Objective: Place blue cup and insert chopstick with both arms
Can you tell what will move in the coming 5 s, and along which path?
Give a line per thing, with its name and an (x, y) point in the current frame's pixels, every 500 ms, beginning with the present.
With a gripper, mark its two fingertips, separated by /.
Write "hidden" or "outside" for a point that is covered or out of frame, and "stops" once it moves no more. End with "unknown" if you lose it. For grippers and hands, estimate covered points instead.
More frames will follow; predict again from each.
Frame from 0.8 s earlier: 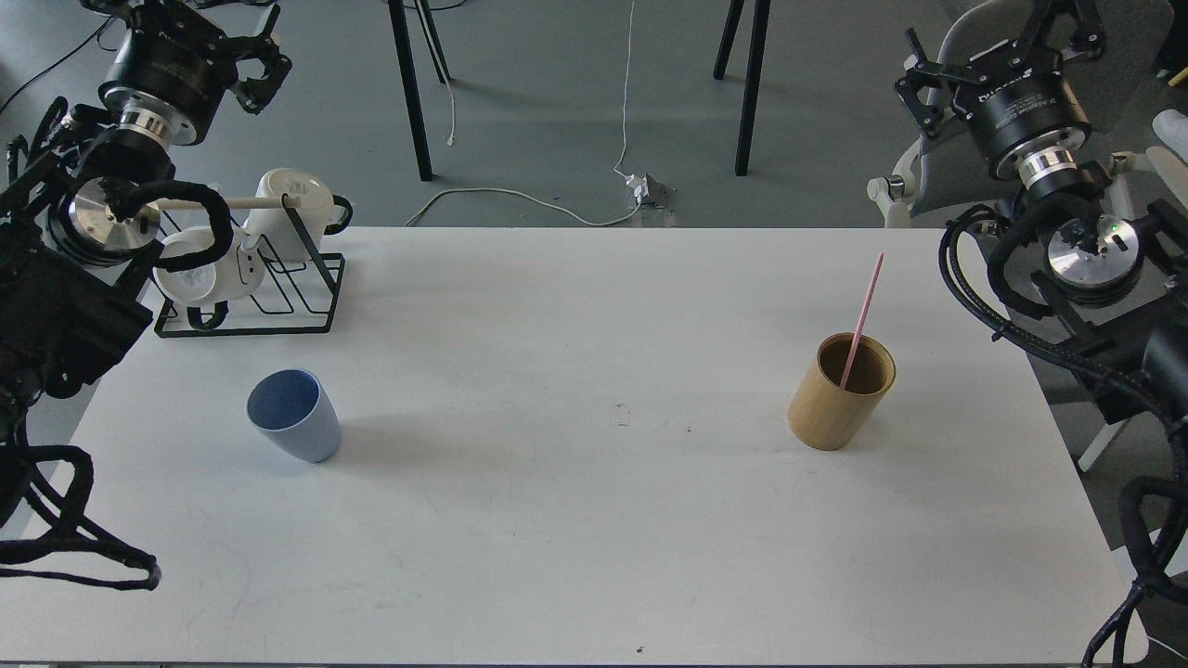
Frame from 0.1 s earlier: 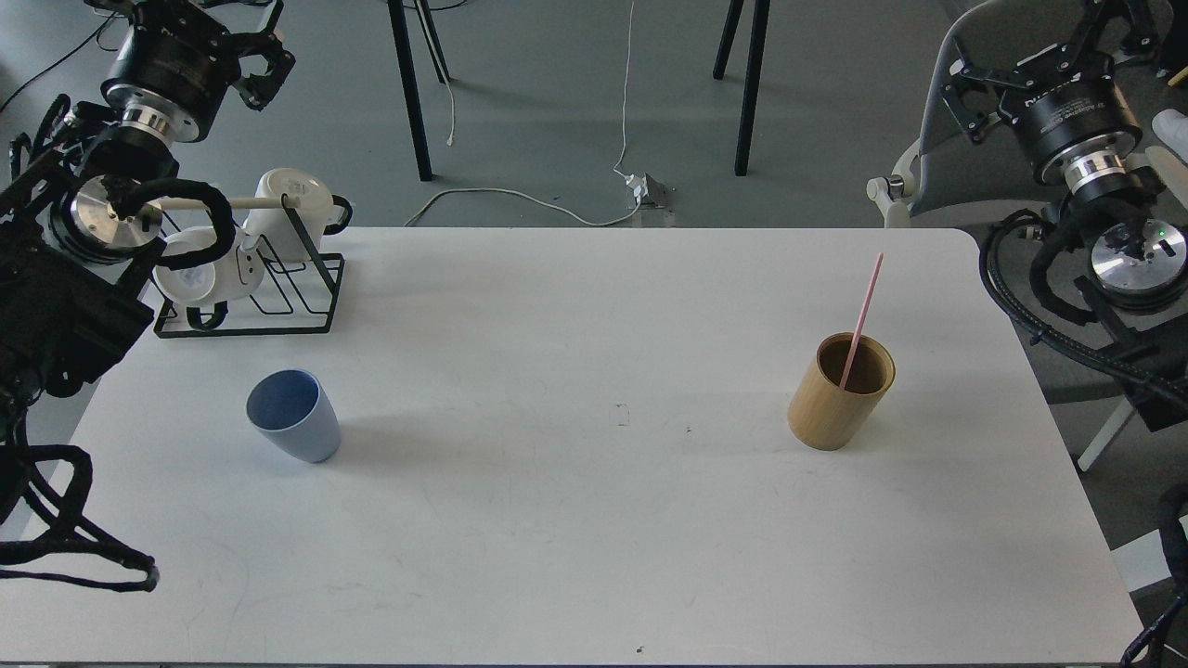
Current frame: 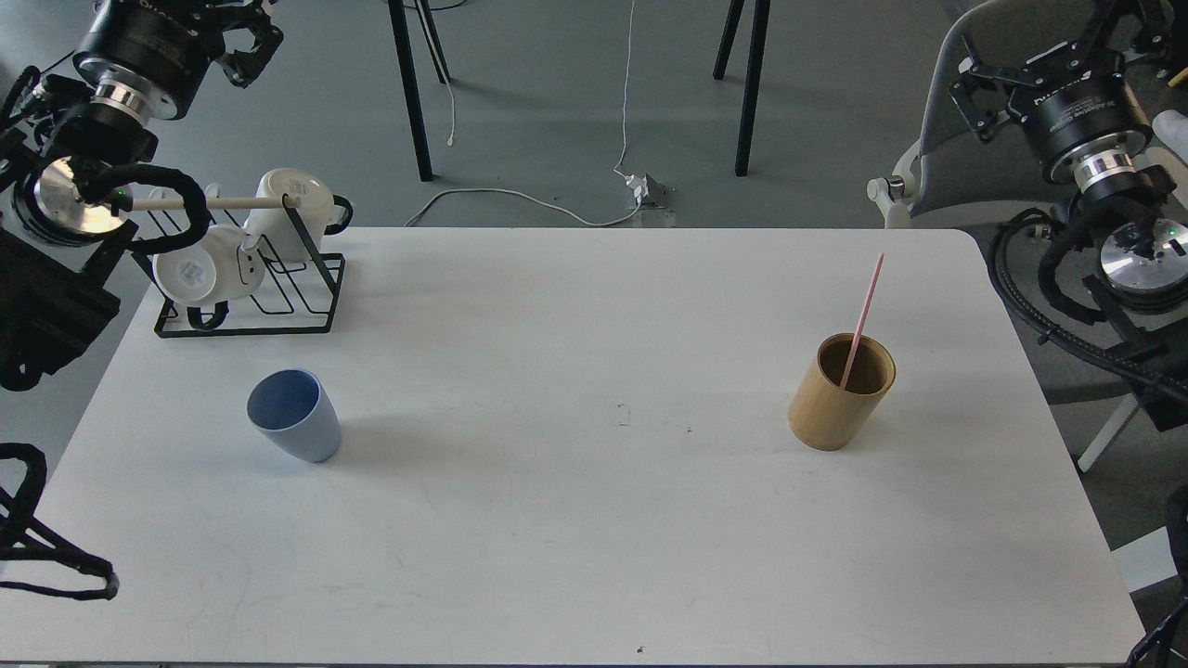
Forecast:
blue cup: (295, 414) (295, 414) (295, 414) (295, 414) (295, 414) (309, 418) (362, 367) (462, 368) (574, 391) (637, 406) (638, 411)
robot's left gripper: outside outside/(285, 18) (269, 143)/(218, 166) (280, 310)/(224, 291) (273, 388)/(235, 374) (264, 402)/(253, 398) (295, 370)/(295, 370) (543, 304)/(542, 304) (628, 364)/(626, 362) (616, 370)/(610, 364) (633, 350)/(601, 322)
robot's right gripper: outside/(972, 32) outside/(978, 25) outside/(1000, 53) outside/(1025, 34) outside/(1026, 40) outside/(1029, 43) outside/(1051, 41) outside/(1163, 10) outside/(1181, 25) stops

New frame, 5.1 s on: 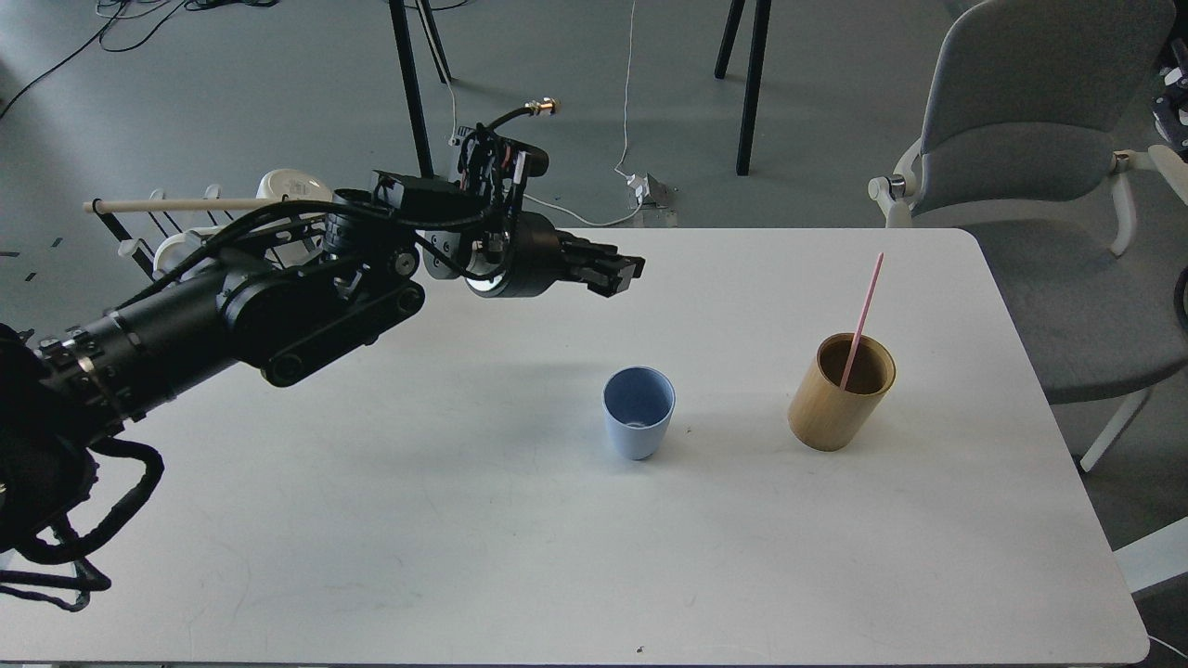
pink chopstick: (858, 338) (858, 338) (858, 338) (858, 338) (858, 338) (851, 338) (846, 323) (763, 312) (681, 301) (647, 320) (639, 347)
robot's left gripper: (641, 276)/(582, 248) (564, 24)/(548, 103) outside/(421, 26) (260, 25)/(344, 85) outside/(299, 57) outside/(297, 42) outside/(287, 33) outside/(286, 36) outside/(282, 36) outside/(272, 27) outside/(274, 26)
robot's right gripper: outside/(1186, 41) outside (1113, 39)/(1099, 120) (960, 239)/(1005, 258) (874, 313)/(911, 309) (834, 304)/(838, 303) (870, 267)/(870, 267) (861, 75)/(861, 75) (650, 229)/(650, 229) (634, 277)/(636, 277) (630, 309)/(654, 303)

